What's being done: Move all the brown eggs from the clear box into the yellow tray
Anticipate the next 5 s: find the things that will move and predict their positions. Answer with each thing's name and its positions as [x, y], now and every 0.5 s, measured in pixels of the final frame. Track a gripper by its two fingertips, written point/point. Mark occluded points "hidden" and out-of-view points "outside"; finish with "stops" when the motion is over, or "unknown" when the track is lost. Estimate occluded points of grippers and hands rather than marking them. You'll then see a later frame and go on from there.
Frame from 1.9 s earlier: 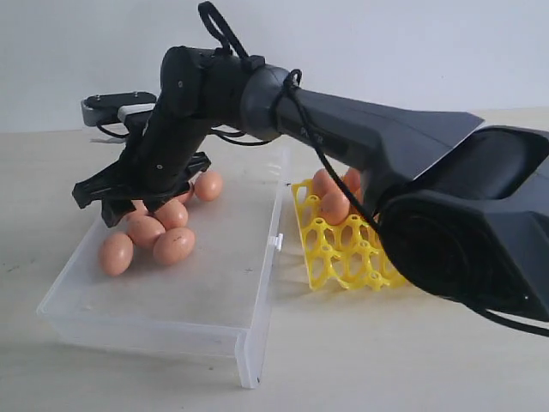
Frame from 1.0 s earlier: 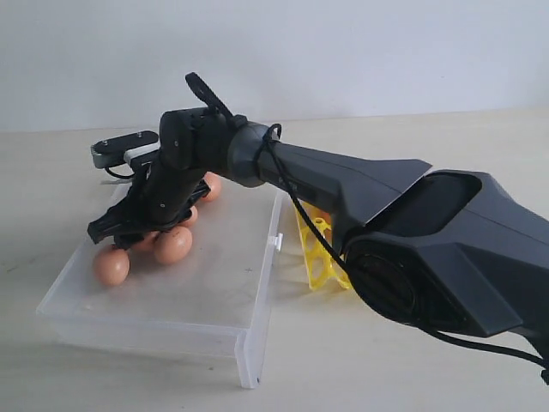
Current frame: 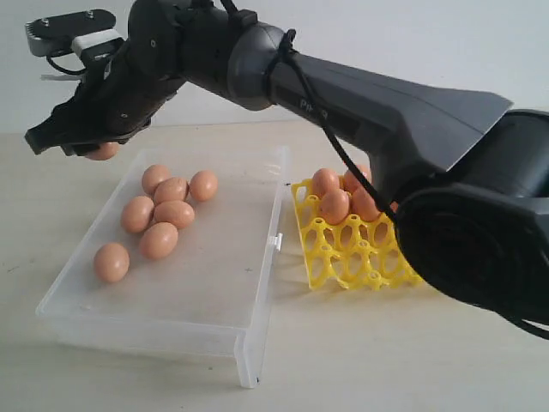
brown egg: [101, 147] hidden hidden hidden hidden hidden hidden [341, 232] [341, 232] [341, 232] hidden
brown egg: [159, 240] [147, 233] stops
robot's right gripper: [64, 149]/[102, 133] [132, 156]/[172, 138] [302, 186]/[339, 177] [315, 206]/[351, 202] [313, 213]/[348, 209] [313, 207]/[348, 203] [310, 199]/[351, 194] [186, 196]/[215, 186] [121, 248]/[156, 228] [106, 227]/[143, 204] [113, 238]/[148, 214]

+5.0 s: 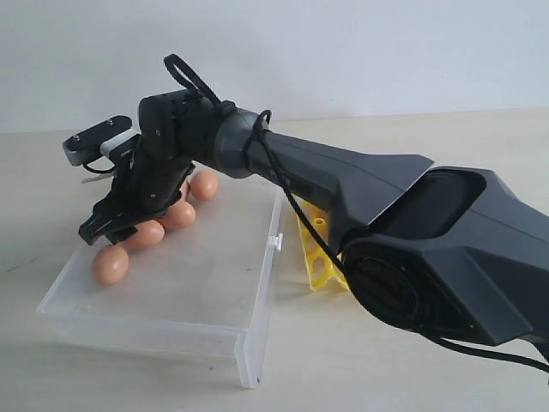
brown egg: hidden hidden hidden hidden hidden [341, 232] [341, 232] [341, 232] [332, 227] stops
brown egg: [143, 233] [135, 238] [125, 241] [123, 240] [121, 236] [114, 224] hidden hidden hidden hidden hidden
brown egg: [110, 264] [102, 280] [104, 273] [98, 273] stops
yellow egg tray: [388, 238] [388, 238] [388, 238] [388, 238] [388, 238] [388, 238] [388, 238] [388, 238] [380, 234] stops
robot's right gripper: [113, 238]/[148, 214] [119, 266]/[153, 242] [104, 246]/[141, 225] [103, 249]/[140, 230] [101, 243]/[135, 228] [88, 222]/[123, 205] [163, 183]/[201, 164] [370, 188]/[407, 183] [352, 200]/[387, 197] [344, 196]/[380, 193] [342, 198]/[378, 195]

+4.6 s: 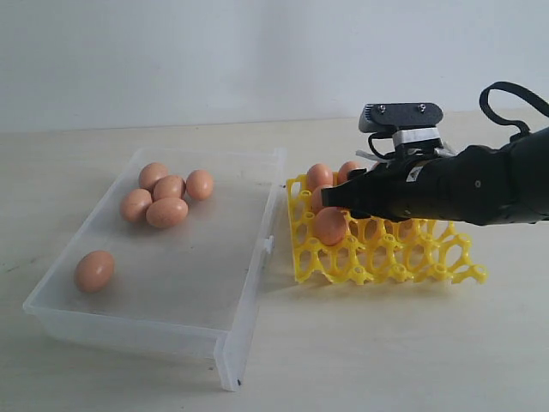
brown egg: [94, 271] [94, 271] [94, 271] [94, 271] [94, 271] [101, 276] [118, 286] [120, 288] stops
brown egg: [167, 212] [167, 212] [167, 212] [167, 212] [167, 212] [170, 215] [178, 221] [180, 222] [180, 221] hidden hidden
brown egg: [136, 205] [136, 205] [136, 205] [136, 205] [136, 205] [139, 208] [145, 216] stops
clear plastic box: [167, 256] [167, 256] [167, 256] [167, 256] [167, 256] [173, 257] [186, 261] [191, 263] stops
robot's right gripper: [342, 196]/[378, 193] [342, 199]/[378, 196] [340, 198]/[379, 194] [330, 185]/[371, 181] [163, 234]/[197, 216] [187, 320]/[210, 301] [235, 327]/[257, 305] [215, 255]/[242, 241] [124, 230]/[170, 240] [99, 260]/[147, 269] [99, 277]/[147, 286]

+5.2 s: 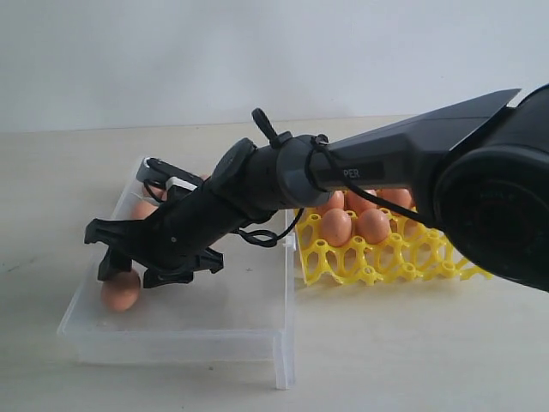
brown egg: [121, 289] [146, 253] [166, 224] hidden hidden [413, 221] [412, 220] [412, 220] stops
robot's right gripper: [102, 274]/[147, 282] [113, 266]/[149, 272] [161, 189]/[199, 188] [300, 128]/[341, 119] [402, 152]/[442, 144] [392, 198]/[429, 192] [396, 194]/[433, 187] [391, 200]/[428, 194] [388, 185]/[434, 179] [276, 156]/[299, 152] [154, 204]/[194, 199]

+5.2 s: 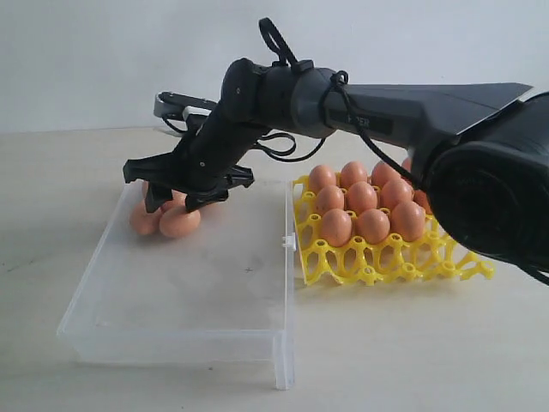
brown egg: [180, 221] [177, 221] [178, 221] [173, 222] [174, 221] [186, 190] [215, 171] hidden [444, 209] [440, 209] [443, 216]
robot's right gripper: [150, 206]/[190, 207] [156, 213]/[196, 219] [161, 224]/[199, 232] [156, 208]/[194, 219] [159, 209]/[192, 219] [155, 176]/[189, 182] [283, 139]/[322, 128] [427, 199]/[467, 192] [422, 193]/[461, 186] [420, 197]/[459, 191] [418, 198]/[460, 191]

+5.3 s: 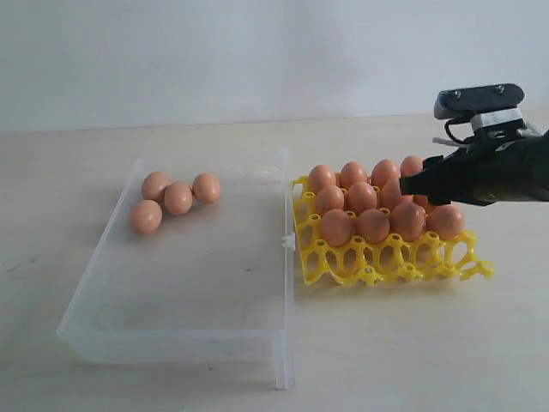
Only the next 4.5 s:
brown egg: [207, 189] [207, 189] [207, 189] [207, 189] [204, 188] [203, 188] [199, 187] [192, 188] stops
brown egg: [178, 198] [178, 198] [178, 198] [178, 198] [177, 199] [176, 200] [175, 202] [174, 204] [175, 209] [176, 214]
robot's right gripper: [418, 182]/[462, 175] [250, 156]/[286, 151] [177, 173]/[210, 169] [177, 172]/[210, 169] [186, 186]/[218, 184] [187, 178]/[219, 178] [201, 174]/[209, 174] [174, 174]/[211, 174] [174, 192]/[208, 191] [173, 186]/[204, 184]

